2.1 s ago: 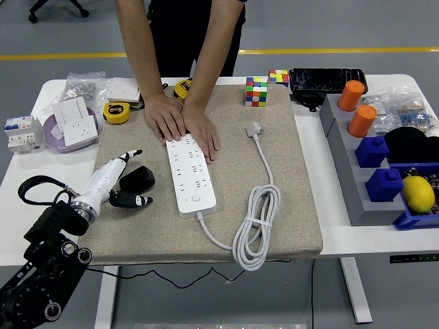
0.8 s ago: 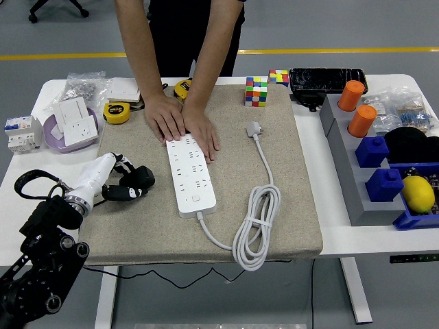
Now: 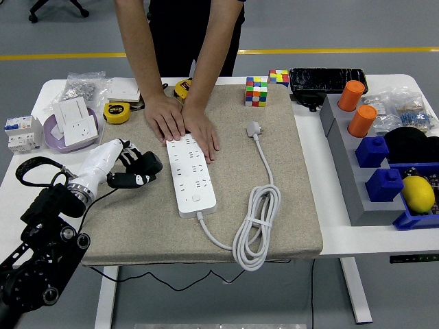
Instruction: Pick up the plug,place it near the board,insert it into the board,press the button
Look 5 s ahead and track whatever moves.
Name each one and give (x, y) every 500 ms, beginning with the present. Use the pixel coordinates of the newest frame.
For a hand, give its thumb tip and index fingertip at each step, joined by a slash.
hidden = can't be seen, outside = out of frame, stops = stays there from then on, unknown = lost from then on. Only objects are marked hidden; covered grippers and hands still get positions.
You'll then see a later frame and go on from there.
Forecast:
black power adapter plug: (145, 167) (160, 160) (165, 166) (163, 165) (164, 167) (165, 169) stops
left robot hand: (156, 178)/(141, 156) (170, 172)/(159, 149) (172, 179)/(164, 153) (171, 178)/(163, 153) (171, 180)/(164, 154) (172, 182)/(165, 156) (172, 183)/(166, 157) (173, 184)/(167, 158) (174, 185)/(169, 158) (175, 183)/(173, 156) (179, 178)/(177, 148)

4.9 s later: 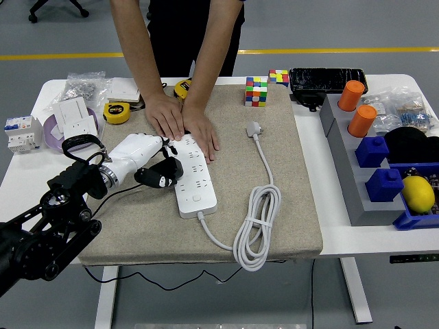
left robot hand: (176, 182)/(176, 154) (189, 165)/(179, 128) (180, 162)/(163, 132) (189, 185)/(171, 155) (200, 191)/(183, 161) (206, 193)/(191, 162) (209, 196)/(194, 163) (210, 194)/(196, 161) (212, 186)/(196, 150) (204, 186)/(193, 149) (183, 207)/(189, 180)

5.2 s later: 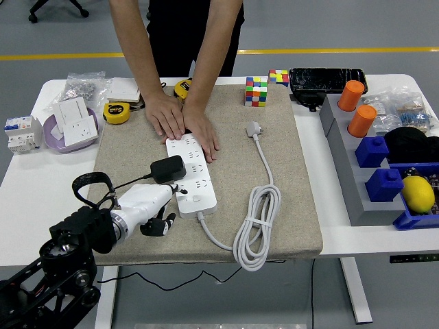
left robot hand: (174, 215)/(187, 192) (186, 216)/(201, 192) (188, 217)/(202, 193) (184, 220)/(198, 198) (184, 220)/(198, 198) (185, 219)/(199, 196) (190, 193)/(196, 172) (199, 176)/(188, 141) (203, 205)/(196, 150) (196, 216)/(204, 184) (189, 215)/(202, 198)

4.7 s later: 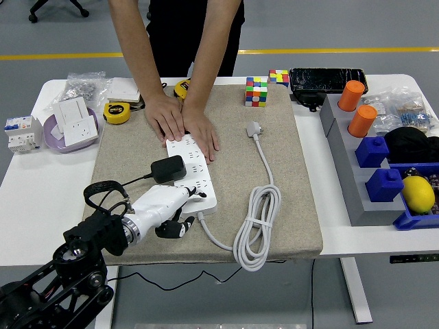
left robot hand: (193, 218)/(206, 196) (187, 214)/(199, 199) (185, 211)/(196, 196) (189, 215)/(202, 199) (187, 212)/(199, 195) (186, 215)/(198, 199) (186, 212)/(198, 194) (189, 160)/(196, 145) (193, 149)/(189, 133) (190, 166)/(186, 143) (187, 176)/(182, 151)

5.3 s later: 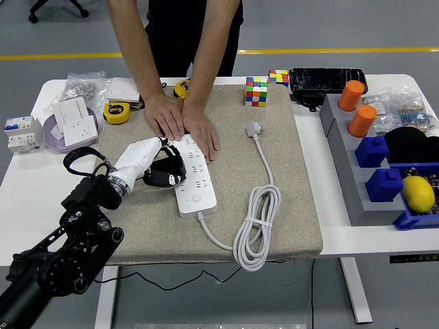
black power adapter plug: (168, 169) (167, 170) (163, 168) (151, 169) (143, 173) (140, 176) stops
left robot hand: (185, 178)/(178, 155) (184, 177)/(175, 155) (180, 173)/(170, 153) (168, 171)/(158, 153) (161, 174)/(151, 156) (161, 174)/(150, 151) (146, 139)/(140, 124) (98, 110)/(111, 109) (89, 114)/(96, 114) (102, 122)/(96, 119) (102, 123)/(96, 121)
human hand on the left: (184, 112)/(182, 135) (184, 112)/(182, 135) (184, 112)/(182, 135) (183, 112)/(182, 135) (183, 112)/(182, 135) (183, 112)/(182, 135) (180, 59)/(181, 75) outside outside outside outside
human hand on the right: (187, 133)/(209, 163) (187, 133)/(208, 163) (187, 133)/(208, 163) (187, 133)/(208, 163) (187, 133)/(208, 163) (187, 133)/(209, 163) (195, 73)/(205, 96) (272, 15)/(278, 26) outside outside outside

